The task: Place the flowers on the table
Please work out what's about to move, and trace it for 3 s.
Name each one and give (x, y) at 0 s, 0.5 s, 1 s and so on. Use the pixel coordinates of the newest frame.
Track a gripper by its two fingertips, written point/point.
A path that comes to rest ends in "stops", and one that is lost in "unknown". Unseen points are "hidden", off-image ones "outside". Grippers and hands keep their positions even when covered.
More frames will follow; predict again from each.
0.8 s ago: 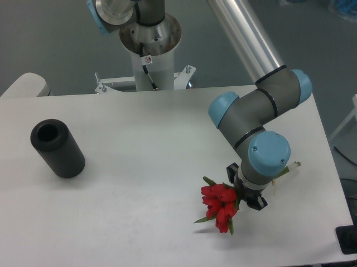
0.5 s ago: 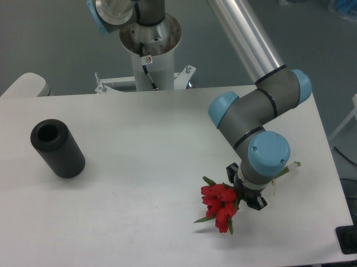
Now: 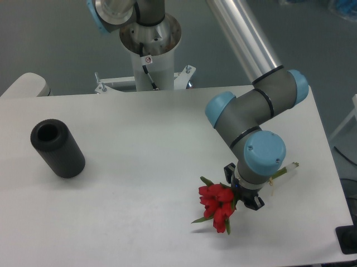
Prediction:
red tulip bouquet: (238, 196) (215, 181) (199, 170) (193, 166) stops
gripper: (239, 198)/(237, 194) (216, 182)/(214, 178) (198, 171)/(196, 167) (199, 178)/(185, 153) (216, 190)/(201, 164) (235, 204)/(219, 178) (251, 210)/(233, 183)

